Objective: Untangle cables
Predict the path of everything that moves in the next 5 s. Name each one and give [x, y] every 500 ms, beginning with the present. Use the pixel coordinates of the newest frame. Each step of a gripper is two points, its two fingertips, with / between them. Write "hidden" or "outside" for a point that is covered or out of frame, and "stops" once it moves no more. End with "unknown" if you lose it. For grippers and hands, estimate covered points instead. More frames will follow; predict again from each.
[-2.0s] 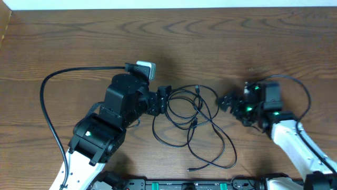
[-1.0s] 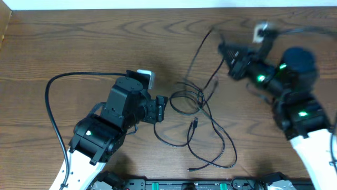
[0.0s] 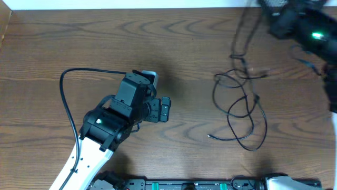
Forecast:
long black cable: [244, 100] [224, 92] [227, 91] [236, 93] [244, 100] [247, 115] [224, 142] stops
short black cable: [235, 91] [208, 97] [205, 100] [206, 108] [208, 122] [214, 137] [219, 145] stops
robot's left gripper: [146, 98]/[172, 103] [146, 98]/[172, 103] [147, 95]/[174, 100] [165, 97]/[189, 91] [182, 103]/[204, 95] [162, 103]/[183, 94] [163, 116]/[187, 125] [142, 109]/[170, 108] [155, 113]/[179, 119] [183, 119]/[202, 128] [187, 122]/[202, 129]
robot's right gripper: outside [228, 5]/[228, 5] [251, 11]/[251, 11] [298, 36]/[298, 36] [317, 45]/[317, 45] outside outside [272, 19]/[286, 19] [239, 63]/[259, 69] [265, 77]/[289, 87] [266, 80]/[290, 91]

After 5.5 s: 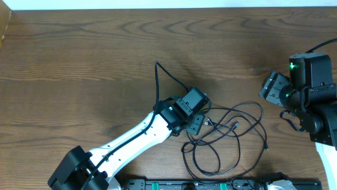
long black cable: [224, 142] [224, 142] [224, 142] [224, 142] [224, 142] [210, 124] [186, 93] [176, 79] [157, 88] [139, 92] [136, 92]
short black cable: [219, 145] [219, 145] [219, 145] [219, 145] [219, 145] [209, 135] [192, 117] [174, 103] [170, 103] [160, 103] [158, 103]
robot's left gripper: [188, 118]/[202, 125] [189, 117]/[202, 124] [189, 116]/[201, 122] [190, 117]/[200, 122] [194, 119]/[195, 120] [191, 99]/[192, 100] [118, 13]/[120, 13] outside outside outside outside
robot's right gripper: [266, 81]/[290, 92] [266, 81]/[290, 92] [266, 81]/[290, 92] [266, 81]/[290, 92] [266, 81]/[291, 92] [265, 81]/[291, 92] [262, 81]/[288, 92] [237, 91]/[263, 98] [212, 99]/[233, 101] [188, 111]/[208, 108] [164, 125]/[177, 121]

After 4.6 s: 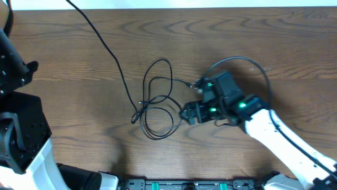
long black cable: [136, 92] [136, 92] [147, 61] [156, 69] [164, 77] [171, 86] [169, 99] [167, 103] [171, 104] [176, 106] [177, 106]
short black cable: [158, 103] [158, 103] [171, 77] [178, 76] [184, 75] [190, 74] [193, 73] stops
robot's left gripper: outside outside outside outside [87, 38]/[88, 37] [105, 69]/[106, 69] [128, 74]/[137, 67] [106, 47]/[126, 42] [115, 60]/[142, 52] [149, 70]/[172, 61] [169, 89]/[189, 79]
robot's right gripper: [180, 114]/[199, 110] [167, 126]/[172, 125] [204, 89]/[204, 89] [223, 70]/[223, 70] [220, 64]/[220, 64] [223, 69]/[223, 69] [219, 50]/[219, 50] [219, 51]/[219, 51] [218, 52]/[220, 51] [225, 53]/[233, 52] [226, 67]/[242, 66]

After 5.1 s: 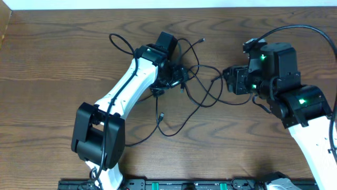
long black cable: [177, 107] [176, 106] [176, 106] [176, 105] [175, 101] [174, 85] stops
short black cable: [194, 74] [194, 74] [193, 74] [193, 72] [192, 68] [243, 29] [232, 45] hidden hidden hidden [336, 49]
robot's left gripper: [166, 91]/[187, 81] [140, 82]/[160, 67] [136, 86]/[156, 70] [133, 89]/[154, 74] [132, 93]/[153, 78] [150, 87]/[175, 78] [177, 74]/[204, 70] [171, 77]/[198, 73] [170, 79]/[196, 76] [170, 79]/[197, 75] [156, 79]/[183, 73]
robot's right gripper: [224, 72]/[243, 70] [186, 96]/[200, 89] [186, 96]/[186, 96] [174, 100]/[185, 94] [185, 88]/[185, 88] outside [260, 4]/[260, 4] outside outside outside [319, 5]/outside

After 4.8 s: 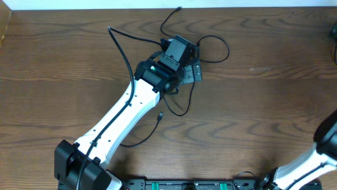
long black cable: [174, 84] [174, 84] [174, 84] [175, 81] [206, 60] [248, 36] [242, 47] [240, 56] [238, 62] [236, 68] [236, 67]
short black cable: [336, 50] [336, 47] [335, 44] [335, 43] hidden hidden hidden hidden hidden [335, 43] [335, 43]
robot's left gripper: [171, 73]/[198, 69] [125, 94]/[148, 77] [146, 101]/[160, 81] [169, 88]/[170, 87] [200, 23]/[201, 23] [252, 26]/[253, 26] [217, 59]/[237, 53] [175, 78]/[194, 69] [158, 82]/[177, 72] stops
robot's right gripper: outside [251, 28]/[271, 31] [222, 47]/[242, 48] [222, 54]/[223, 54] [252, 37]/[252, 37] [283, 37]/[283, 37] [278, 41]/[278, 41] [253, 50]/[255, 50] [230, 69]/[252, 66] [230, 69]/[252, 62] [228, 63]/[249, 54]

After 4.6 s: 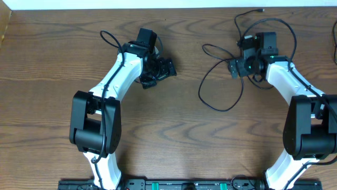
long black cable: [236, 68] [236, 66] [237, 65] [249, 57] [262, 48] [269, 45] [270, 46] [271, 47] [271, 47] [271, 45] [270, 38]
robot's right gripper: [230, 66]/[252, 59] [228, 64]/[248, 56] [230, 64]/[241, 59] [256, 51]/[256, 51] [294, 28]/[294, 28] [267, 26]/[290, 28] [296, 21]/[327, 25] [283, 71]/[283, 71] [267, 86]/[267, 86] [271, 71]/[271, 71] [275, 42]/[275, 42]

